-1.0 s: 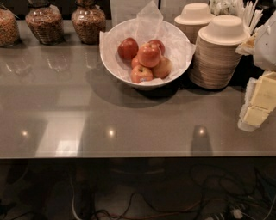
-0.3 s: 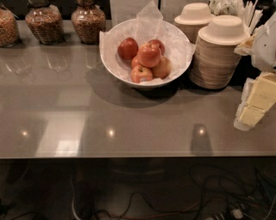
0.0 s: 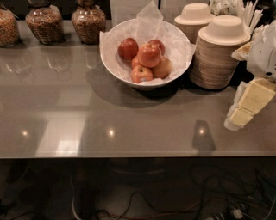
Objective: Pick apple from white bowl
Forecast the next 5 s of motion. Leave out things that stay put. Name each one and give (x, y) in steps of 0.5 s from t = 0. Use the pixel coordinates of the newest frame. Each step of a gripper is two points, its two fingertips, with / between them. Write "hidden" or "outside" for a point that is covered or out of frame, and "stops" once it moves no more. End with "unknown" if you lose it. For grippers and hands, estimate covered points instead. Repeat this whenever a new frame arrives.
red apple: (149, 55) (149, 55) (149, 55) (149, 55) (149, 55) (149, 55) (149, 55) (149, 55) (149, 54) (152, 53) (159, 49)
robot gripper: (230, 127)/(233, 55) (206, 109)/(225, 47) (187, 92)/(216, 38) (171, 82)/(200, 32) (155, 73)/(183, 28) (144, 73)/(171, 29) (138, 75)/(161, 33) (135, 73)/(156, 35) (138, 67)/(148, 44) (142, 65)/(152, 43) (151, 61)/(162, 39)

